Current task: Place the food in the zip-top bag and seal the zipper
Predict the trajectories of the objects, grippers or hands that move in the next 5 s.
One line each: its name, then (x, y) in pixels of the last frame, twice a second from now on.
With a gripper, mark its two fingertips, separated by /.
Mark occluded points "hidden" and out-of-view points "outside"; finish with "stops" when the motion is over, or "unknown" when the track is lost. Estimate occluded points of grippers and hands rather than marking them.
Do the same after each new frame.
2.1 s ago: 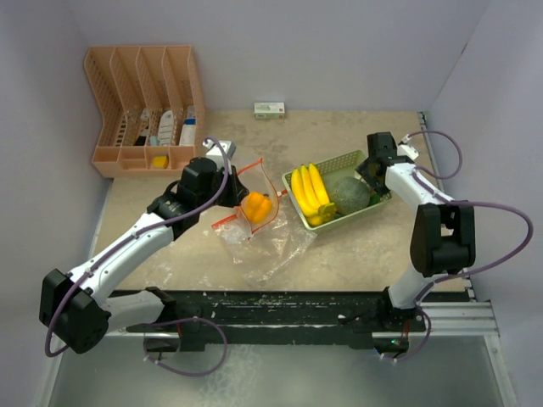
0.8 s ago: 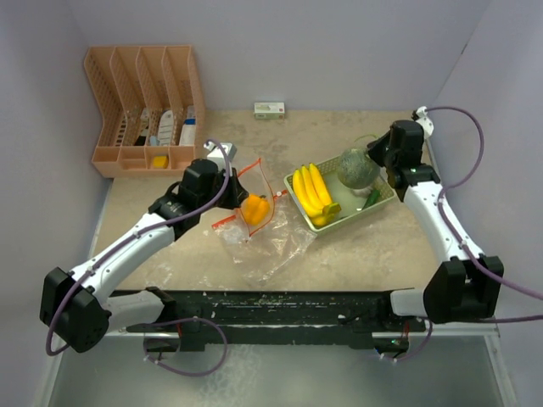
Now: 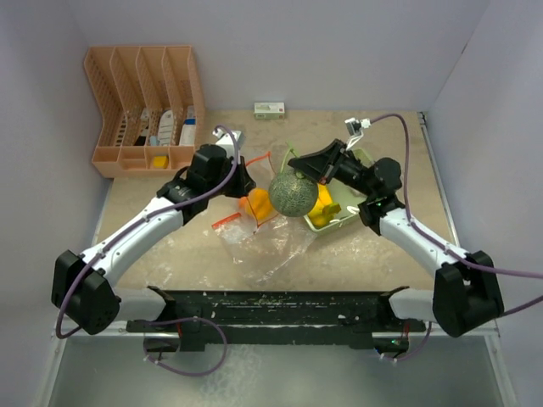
green netted melon: (293, 192) (304, 174) (310, 163) (304, 170) (300, 174) (300, 175) (300, 176) (301, 178) (301, 179) (301, 180) (297, 181)
clear zip-top bag with orange zipper: (260, 192) (271, 186) (278, 183) (276, 188) (272, 192) (265, 196) (259, 199) (253, 203) (246, 207) (240, 210) (239, 210)
yellow bell pepper: (260, 204) (277, 200) (288, 198) (284, 204) (278, 208) (270, 210) (262, 212) (254, 214) (246, 216) (238, 218) hidden
orange fruit: (248, 202) (261, 203) (271, 206) (270, 210) (270, 213) hidden hidden hidden hidden hidden hidden
flat clear zip-top bag: (266, 238) (266, 242) (267, 245) (268, 246) (268, 247) (269, 247) stops
robot's left gripper: (255, 184)/(255, 184) (269, 179)/(269, 179) (283, 187)/(283, 187) (277, 181)/(277, 181) (269, 182)/(269, 182) (266, 185)/(266, 185) (258, 180)/(258, 180) (259, 184)/(259, 184) (225, 169)/(225, 169) (238, 207)/(238, 207) (240, 186)/(240, 186)
robot's right gripper: (289, 161)/(289, 161) (279, 158)/(279, 158) (319, 127)/(319, 127) (312, 135)/(312, 135) (284, 150)/(284, 150) (280, 151)/(280, 151) (288, 154)/(288, 154) (281, 152)/(282, 152) (316, 145)/(316, 146) (304, 151)/(304, 151) (259, 154)/(259, 154)

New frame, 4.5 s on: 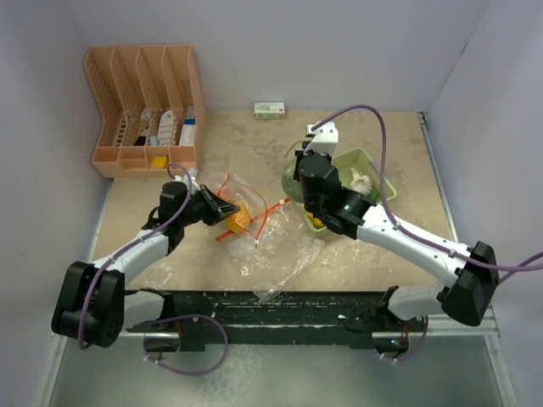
green netted melon: (301, 180) (297, 181) (293, 183) (289, 185) (285, 186) (281, 188) (277, 189) (273, 191) (269, 192) (265, 194) (261, 196)
clear zip-top bag with orange zipper: (240, 210) (239, 210) (238, 210) (236, 211) (235, 211) (234, 211) (233, 211) (231, 211) stops
robot's left gripper: (238, 207)/(238, 207) (240, 185)/(240, 185) (235, 199)/(235, 199) (230, 203)/(230, 203) (234, 192)/(234, 192) (240, 178)/(240, 178) (239, 204)/(239, 204) (230, 191)/(230, 191) (234, 189)/(234, 189) (238, 194)/(238, 194) (236, 199)/(236, 199)
robot's right gripper: (304, 151)/(304, 151) (260, 154)/(260, 154) (240, 168)/(240, 168) (258, 176)/(258, 176) (268, 155)/(269, 155) (303, 136)/(303, 136) (256, 151)/(256, 151) (225, 179)/(225, 178) (222, 189)/(222, 189) (236, 190)/(236, 189) (260, 167)/(260, 167)

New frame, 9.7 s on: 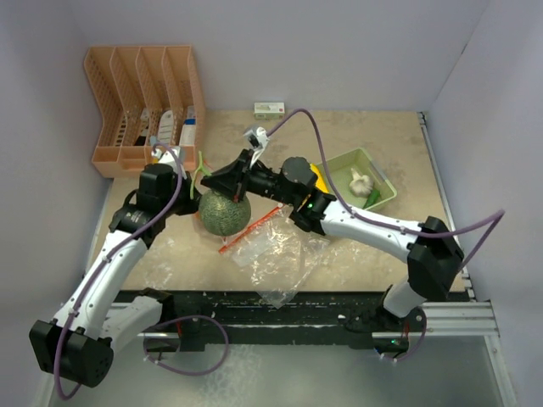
green netted melon: (224, 210) (231, 206) (238, 201) (245, 197) (252, 192) (259, 188) (266, 183) (270, 178) (260, 183) (244, 205) (240, 210)
clear zip-top bag with orange zipper: (216, 212) (218, 210) (220, 207) (221, 205) (223, 202) (225, 200) (226, 198) (231, 195) (240, 200) (239, 211) (236, 210)
yellow bell pepper: hidden hidden hidden hidden hidden hidden hidden (230, 214) (245, 213) (249, 215) hidden
orange fruit: hidden hidden hidden hidden hidden hidden hidden (210, 202) (224, 199) hidden (227, 193)
robot's left gripper: (205, 198)/(205, 198) (204, 201)/(204, 201) (210, 202)/(210, 202) (212, 204)/(212, 204) (200, 207)/(200, 207) (193, 208)/(193, 208) (217, 182)/(217, 182) (251, 177)/(251, 177) (230, 190)/(230, 190) (223, 207)/(223, 207) (221, 206)/(221, 206)
robot's right gripper: (202, 179)/(202, 179) (207, 182)/(207, 182) (225, 167)/(225, 167) (222, 164)/(223, 164) (203, 185)/(203, 185) (193, 190)/(193, 190) (257, 160)/(257, 160) (280, 145)/(280, 145) (249, 153)/(249, 153) (228, 180)/(228, 180) (227, 178)/(227, 178)

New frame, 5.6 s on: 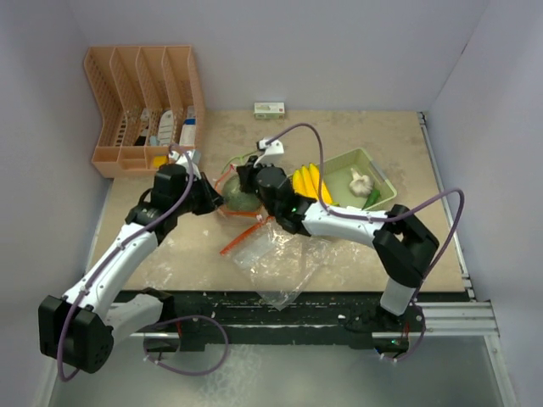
green netted melon: (242, 193) (241, 205) (244, 209) (248, 210) (252, 211) (240, 206) (232, 204) (229, 207) (227, 209) (231, 207) (232, 207)
clear zip-top bag with orange zipper: (238, 195) (238, 202) (243, 205) (246, 208) (249, 210) (240, 201) (231, 198) (228, 200) (228, 201) (233, 197) (234, 196)
yellow bell pepper: hidden (241, 220) (247, 225) (249, 228) (251, 232) (240, 223) (230, 218) (223, 220) stops
orange fruit: hidden (223, 202) (230, 206) (234, 209) (237, 213) (228, 200) (220, 195) hidden hidden hidden hidden
robot's left gripper: (225, 199)/(225, 199) (227, 176)/(227, 176) (226, 175)/(226, 175) (228, 180)/(228, 180) (230, 183)/(230, 183) (230, 178)/(230, 178) (225, 176)/(225, 176) (225, 172)/(225, 172) (228, 169)/(228, 169) stops
robot's right gripper: (239, 167)/(239, 167) (236, 180)/(236, 180) (232, 189)/(233, 189) (244, 192)/(245, 192) (247, 197)/(247, 197) (236, 191)/(236, 191) (231, 184)/(231, 184) (232, 188)/(233, 188) (221, 198)/(239, 184) (253, 176)/(269, 170) (255, 191)/(261, 189)

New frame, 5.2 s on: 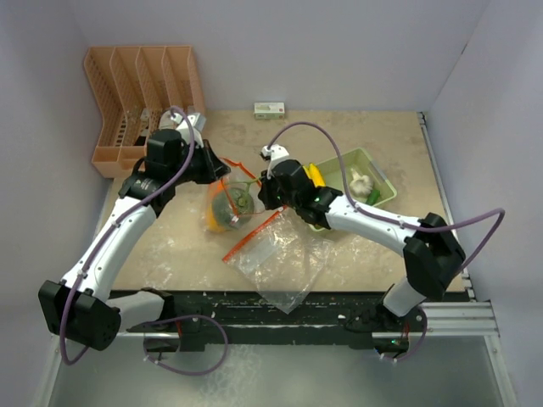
green netted melon: (232, 207) (272, 189) (252, 183) (233, 177) (249, 185) (248, 174) (245, 165) (219, 166) (222, 169) (224, 172) (227, 175)
clear zip-top bag with orange zipper: (234, 196) (262, 178) (249, 170) (236, 162) (243, 173) (243, 165) (241, 157) (221, 153) (223, 156) (226, 160) (229, 161)
yellow bell pepper: (220, 218) (301, 192) (278, 181) (255, 171) (251, 173) (253, 162) (253, 154) (235, 162) (238, 165) (242, 167) (248, 170)
orange fruit: hidden hidden hidden (227, 148) (220, 173) (224, 164) (226, 154) (211, 147) (213, 151) (216, 155) (223, 153)
robot's left gripper: (229, 168)/(229, 168) (230, 167)/(232, 167) (234, 152)/(235, 152) (223, 149)/(229, 151) (209, 169)/(227, 179) (214, 186)/(230, 192) (220, 190)/(235, 191) (237, 202)/(250, 200) (238, 188)/(250, 182) (234, 184)/(247, 177) (225, 186)/(239, 179)
robot's right gripper: (259, 195)/(259, 195) (260, 159)/(260, 159) (253, 173)/(253, 173) (247, 136)/(247, 136) (235, 138)/(235, 138) (230, 130)/(230, 130) (227, 122)/(227, 122) (223, 120)/(223, 120) (218, 127)/(218, 127) (219, 132)/(219, 132) (223, 137)/(223, 137)

